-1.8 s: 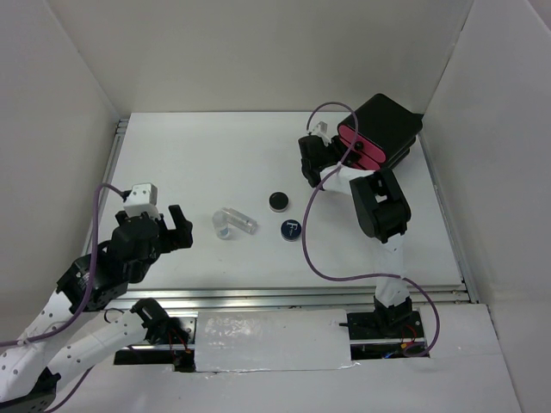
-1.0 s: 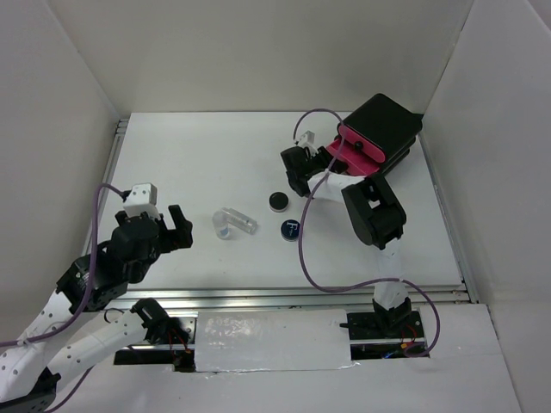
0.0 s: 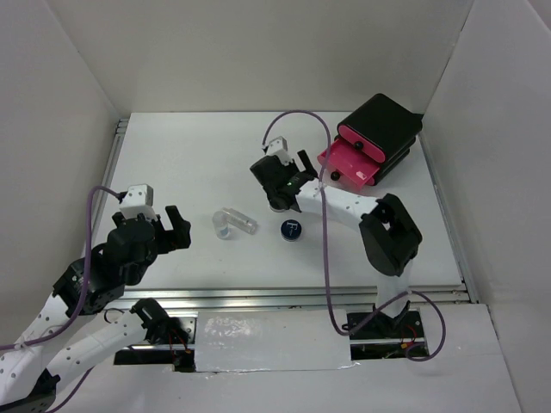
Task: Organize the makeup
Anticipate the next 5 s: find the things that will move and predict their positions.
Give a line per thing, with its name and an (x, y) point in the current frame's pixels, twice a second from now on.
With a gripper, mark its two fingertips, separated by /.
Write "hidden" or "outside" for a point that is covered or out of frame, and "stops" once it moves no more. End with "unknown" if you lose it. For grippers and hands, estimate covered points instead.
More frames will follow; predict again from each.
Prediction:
round jar with black lid: (278, 201) (278, 201) (278, 201) (296, 188) (320, 171) (338, 158) stops
robot's left gripper: (156, 226)/(188, 223) (154, 226)/(187, 222) (153, 226)/(187, 222) (145, 222)/(178, 212) (144, 219)/(175, 207) (150, 217)/(181, 207) (153, 216)/(184, 207) (155, 217)/(186, 209) (156, 217)/(187, 209) stops
robot's right gripper: (292, 182)/(316, 172) (262, 197)/(287, 190) (271, 205)/(289, 202) (296, 156)/(316, 157) (335, 155)/(353, 159) (330, 159)/(356, 165) (330, 169)/(347, 172) (339, 166)/(352, 168) (308, 169)/(335, 171) (284, 225)/(309, 224) (276, 231)/(299, 229)

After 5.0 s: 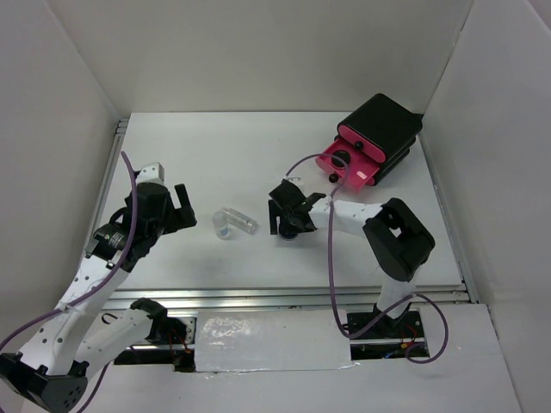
round navy jar marked F: (288, 230) (300, 207) hidden hidden hidden hidden (368, 168) hidden hidden hidden hidden
robot's left gripper: (160, 218)/(191, 211) (161, 218)/(192, 211) (165, 218)/(196, 213) (166, 219)/(198, 214) (166, 219)/(198, 214) (168, 219)/(200, 215) stops
robot's right gripper: (276, 231)/(299, 229) (291, 212)/(311, 211) (343, 156)/(362, 162) (345, 164)/(370, 171) (325, 177)/(335, 178) (316, 185)/(331, 184) (332, 176)/(346, 174) (339, 166)/(353, 163) (336, 152)/(350, 149) (333, 146)/(346, 142) (333, 160)/(347, 154)

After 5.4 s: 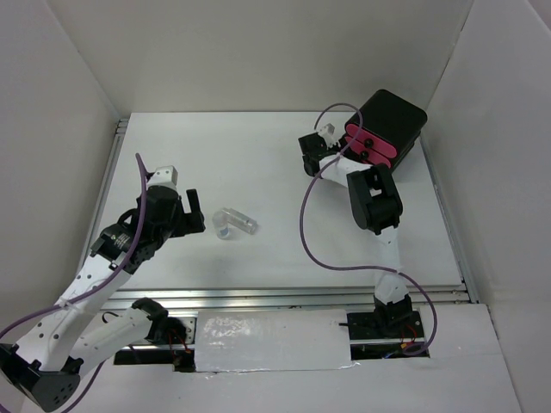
clear bottle with blue label: (221, 225) (221, 225) (221, 225) (221, 225) (221, 225) (221, 225) (221, 225) (221, 225) (221, 225) hidden (242, 220)
robot's left gripper: (170, 220)/(202, 216) (171, 220)/(202, 216) (171, 220)/(202, 217) (171, 220)/(202, 217) (171, 220)/(202, 217) (171, 220)/(202, 216) (171, 220)/(202, 216) (173, 225)/(203, 217) (202, 226)/(230, 221) (209, 224)/(224, 221) (208, 208)/(224, 205)
robot's right gripper: (350, 168)/(362, 162) (351, 172)/(361, 166) (354, 168)/(363, 163) (357, 166)/(362, 164) (339, 169)/(345, 166) (328, 172)/(333, 169) (312, 178)/(325, 172) (294, 164)/(322, 161) (285, 201)/(310, 198) (288, 203)/(311, 199) (279, 218)/(299, 209)

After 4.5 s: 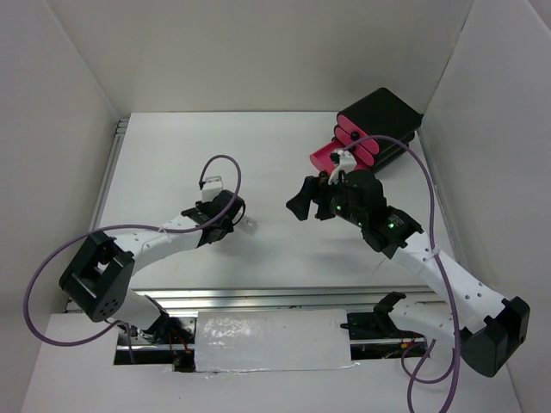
clear bottle with blue label: hidden (242, 220) (258, 233) (260, 243) (256, 244) (251, 242) hidden hidden hidden hidden (332, 164)
robot's left gripper: (209, 224)/(223, 222) (207, 208)/(222, 205) (250, 225)/(257, 232) (256, 236)/(257, 247) (253, 239)/(256, 250) (238, 198)/(255, 211) (186, 204)/(213, 201) (188, 233)/(216, 230) (197, 241)/(224, 239) (197, 239)/(225, 237) (189, 241)/(217, 233)
robot's right gripper: (288, 203)/(311, 199) (280, 217)/(300, 209) (275, 240)/(278, 215) (266, 264)/(259, 242) (254, 258)/(252, 248) (247, 243)/(250, 233) (296, 169)/(308, 164) (330, 163)/(339, 156) (335, 162)/(344, 156) (332, 168)/(352, 155) (269, 176)/(295, 165)

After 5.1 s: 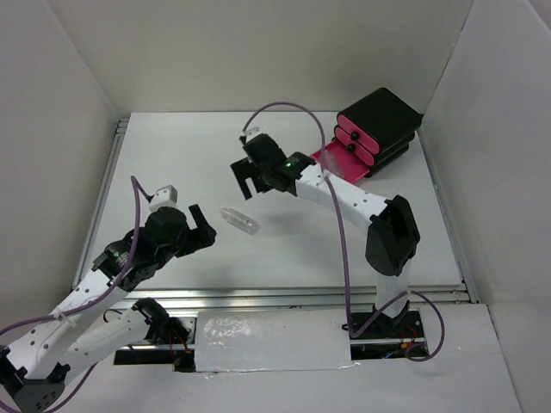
clear plastic bottle: (240, 220) (240, 220) (248, 220) hidden hidden hidden hidden (328, 165) stops
robot's left gripper: (186, 240)/(214, 231) (172, 243)/(201, 234) (169, 238)/(200, 233) stops
robot's right gripper: (248, 189)/(273, 177) (228, 221)/(242, 212) (241, 221)/(250, 214) (307, 150)/(317, 143) (337, 151)/(346, 146) (334, 157)/(350, 148) (322, 160)/(336, 152) (302, 186)/(313, 177) (311, 178)/(320, 169) (318, 180)/(326, 173) (325, 180)/(330, 175)

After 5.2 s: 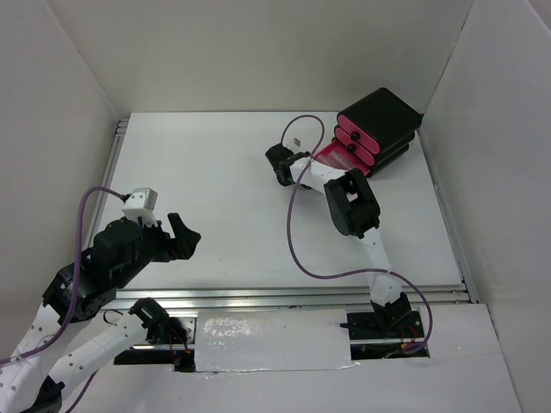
robot's left gripper: (169, 234)/(199, 234) (169, 234)/(199, 234) (171, 234)/(201, 234) (172, 234)/(202, 234) (173, 234)/(203, 234) (174, 234)/(204, 234) (170, 233)/(200, 233) (165, 233)/(196, 231) (149, 229)/(181, 222) stops
robot's right gripper: (326, 179)/(330, 175) (332, 175)/(337, 171) (337, 167)/(343, 163) (344, 164)/(350, 160) (345, 157)/(355, 151) (347, 165)/(356, 159) (330, 163)/(341, 157) (275, 175)/(306, 167) (327, 193)/(359, 192) (317, 193)/(338, 184) (344, 176)/(359, 165)

